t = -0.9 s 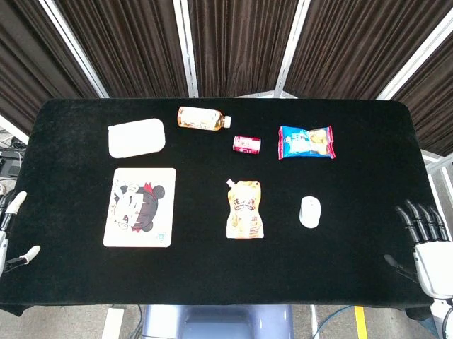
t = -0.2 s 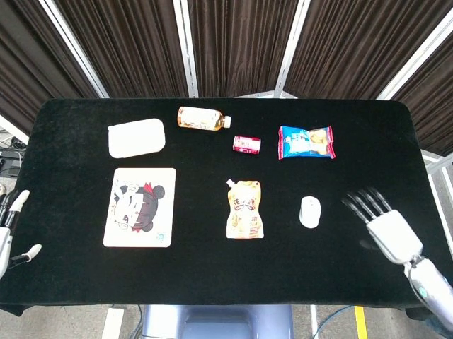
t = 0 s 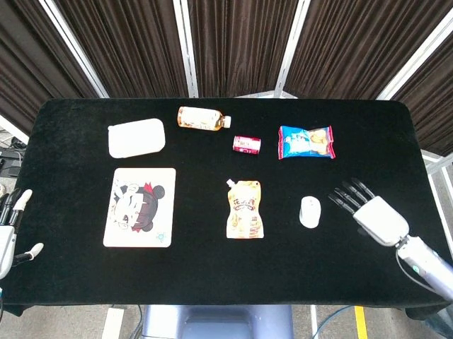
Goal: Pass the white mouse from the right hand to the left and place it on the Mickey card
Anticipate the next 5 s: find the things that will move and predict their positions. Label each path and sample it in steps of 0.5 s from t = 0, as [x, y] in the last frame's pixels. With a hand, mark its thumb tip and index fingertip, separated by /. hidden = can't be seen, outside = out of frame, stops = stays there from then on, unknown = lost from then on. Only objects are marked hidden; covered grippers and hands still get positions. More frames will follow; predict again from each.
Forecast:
white computer mouse: [310, 212] [310, 212] [310, 212] [303, 210] [288, 211] [247, 225] [220, 240] [220, 238] [218, 240] stops
left robot hand: [42, 244]/[30, 191] [43, 242]/[33, 189] [40, 240]/[28, 188] [39, 240]/[28, 187] [42, 241]/[31, 188] [45, 241]/[34, 188] [40, 241]/[29, 186] [43, 240]/[33, 186] [58, 238]/[55, 185] [104, 238]/[112, 200] [206, 247]/[214, 239]
right robot hand: [359, 230]/[329, 196] [318, 215]/[309, 205] [304, 215]/[291, 205] [298, 215]/[290, 209] [285, 219]/[277, 215] [245, 237]/[237, 235] [215, 250]/[207, 253] [227, 246]/[214, 245] [296, 222]/[273, 202] [358, 217]/[348, 174] [387, 239]/[401, 187]

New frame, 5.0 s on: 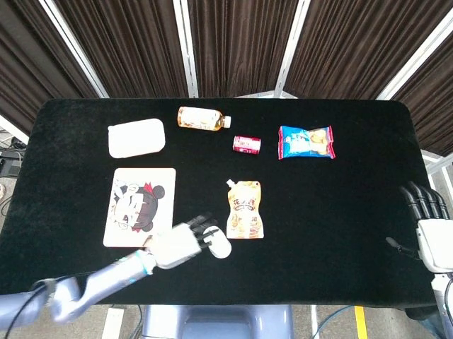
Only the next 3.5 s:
white computer mouse: [217, 242] [217, 242] [217, 240] [214, 237] [194, 226] [152, 210] [131, 206] [131, 207]
left robot hand: [206, 247]/[214, 239] [234, 253]/[243, 249] [234, 250]/[245, 247] [227, 246]/[238, 243] [206, 236]/[217, 235] [162, 226]/[171, 225] [144, 225]/[154, 221] [149, 227]/[161, 221]
right robot hand: [387, 239]/[401, 187] [398, 237]/[417, 185] [401, 236]/[421, 185] [401, 236]/[420, 185] [399, 236]/[418, 185] [396, 236]/[414, 186] stops

